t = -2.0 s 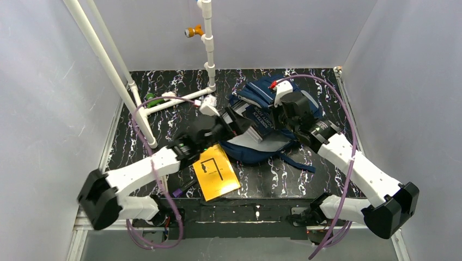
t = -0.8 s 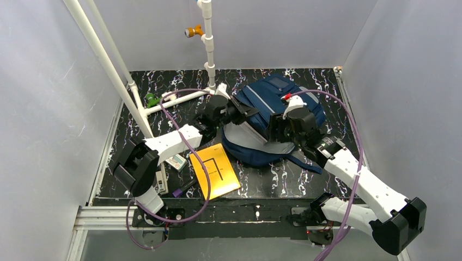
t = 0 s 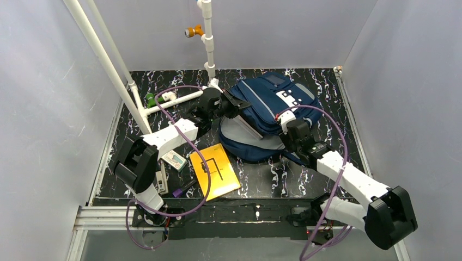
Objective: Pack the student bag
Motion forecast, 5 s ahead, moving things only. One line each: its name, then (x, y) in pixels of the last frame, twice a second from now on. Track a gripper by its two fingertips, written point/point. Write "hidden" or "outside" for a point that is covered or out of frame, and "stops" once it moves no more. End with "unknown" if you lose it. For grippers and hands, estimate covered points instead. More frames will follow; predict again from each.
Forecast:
left gripper: (250, 105)/(242, 100) (252, 98)/(242, 96) (253, 88)/(244, 86) (253, 87)/(244, 85) (254, 87)/(245, 85) (254, 87)/(245, 85) (254, 88)/(244, 86) (253, 90)/(244, 87) (247, 107)/(240, 103) (245, 116)/(238, 112) (238, 132)/(229, 117)
right gripper: (283, 147)/(281, 136) (289, 144)/(290, 130) (285, 142)/(287, 132) (287, 142)/(291, 132) (282, 140)/(287, 131) (283, 140)/(288, 132) (284, 142)/(289, 135) (288, 144)/(290, 137) (292, 147)/(294, 138) (271, 156)/(274, 144) (265, 155)/(274, 144)

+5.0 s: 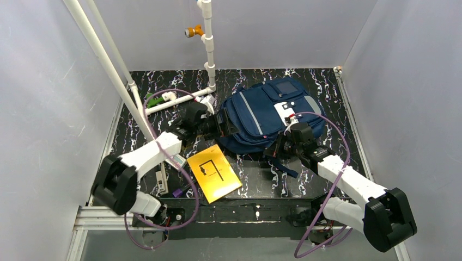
navy blue backpack: (271, 116) (270, 116) (269, 116) (270, 116) (270, 116) (269, 116) (274, 115) (283, 113) (280, 111) (281, 114) (281, 115)
left gripper: (238, 131)/(229, 115) (254, 156)/(250, 146) (270, 158)/(267, 152) (279, 160)/(277, 155) (281, 159)/(279, 155) (275, 158)/(274, 153) (260, 153)/(260, 147) (248, 146)/(248, 140) (260, 148)/(259, 142) (268, 153)/(267, 147) (266, 151)/(265, 145)
right gripper: (265, 155)/(274, 143) (265, 153)/(274, 145) (271, 154)/(276, 145) (274, 155)/(279, 146) (277, 156)/(282, 145) (278, 155)/(282, 141) (286, 149)/(288, 140) (299, 137)/(303, 126) (294, 128)/(302, 111) (291, 140)/(299, 131) (296, 142)/(303, 136)

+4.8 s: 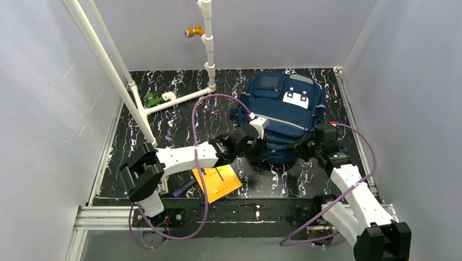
left gripper: (272, 156)/(271, 149) (259, 146)/(258, 140) (254, 143)/(254, 137) (263, 151)/(262, 145) (262, 150)/(261, 144) (255, 135)/(255, 129) (244, 120)/(245, 108) (242, 118)/(242, 97) (256, 128)/(253, 106) (270, 138)/(264, 115) (269, 138)/(262, 115)
right gripper: (290, 147)/(297, 141) (304, 137)/(310, 130) (304, 136)/(308, 127) (285, 148)/(283, 139) (288, 151)/(286, 145) (290, 152)/(290, 148) (268, 152)/(273, 139) (253, 150)/(262, 129) (282, 145)/(285, 128) (311, 141)/(308, 126) (316, 136)/(313, 125)

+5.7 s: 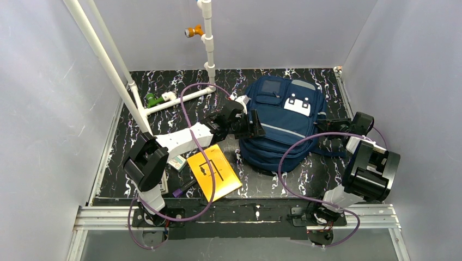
navy blue backpack: (281, 123) (282, 123) (284, 124) (286, 125) (296, 126) (307, 133) (309, 135) stops
left gripper: (264, 134)/(256, 111) (264, 144)/(256, 120) (277, 157)/(267, 132) (279, 155)/(267, 131) (279, 151)/(268, 128) (279, 148)/(267, 125) (281, 157)/(275, 137) (288, 169)/(292, 154) (290, 169)/(293, 154) (293, 168)/(294, 154) (296, 169)/(297, 154)
right gripper: (318, 128)/(316, 123) (318, 127)/(316, 122) (320, 132)/(320, 128) (305, 149)/(308, 144) (297, 161)/(301, 156) (281, 165)/(293, 143) (291, 155)/(302, 132) (309, 150)/(317, 129) (306, 150)/(315, 129) (304, 150)/(314, 128) (302, 150)/(313, 128)

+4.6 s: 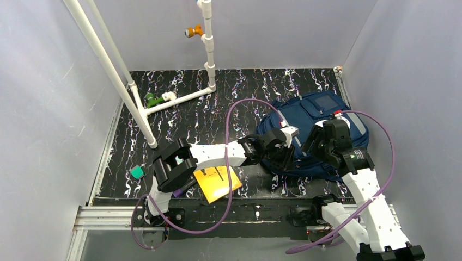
navy blue backpack: (312, 134) (312, 134) (312, 134) (309, 134) (287, 127) (264, 117) (261, 120) (263, 122) (268, 123) (275, 123) (278, 123)
left gripper: (294, 168)/(295, 154) (295, 169)/(296, 155) (293, 169)/(294, 157) (287, 169)/(289, 160) (276, 166)/(278, 157) (268, 161)/(270, 153) (276, 155)/(276, 148) (274, 156)/(275, 149) (261, 145)/(262, 138) (245, 129)/(246, 121) (235, 126)/(234, 110)
right gripper: (303, 150)/(314, 128) (302, 150)/(313, 128) (303, 148)/(313, 129) (321, 147)/(313, 140) (307, 132)/(305, 119) (283, 114)/(290, 94) (290, 131)/(303, 114) (285, 137)/(295, 130) (288, 138)/(296, 134) (294, 138)/(302, 134) (294, 138)/(300, 124)

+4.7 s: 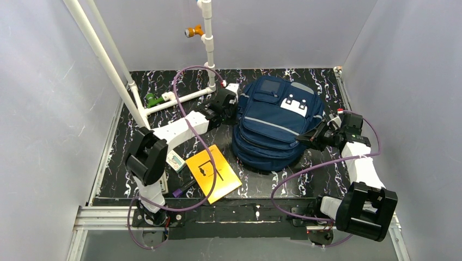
left gripper: (238, 123)/(239, 115) (233, 128)/(230, 106) (219, 152)/(209, 127) (211, 170)/(202, 144) (204, 187)/(196, 161) (207, 183)/(208, 170) (208, 180)/(215, 173) (203, 181)/(201, 162) (207, 187)/(193, 162) (212, 189)/(196, 165) (215, 192)/(200, 168)
right gripper: (297, 138)/(304, 134) (293, 137)/(297, 117) (252, 160)/(250, 134) (238, 170)/(239, 145) (225, 180)/(230, 156) (227, 182)/(230, 158) (229, 184)/(228, 161) (228, 183)/(224, 164) (231, 182)/(227, 164) stops

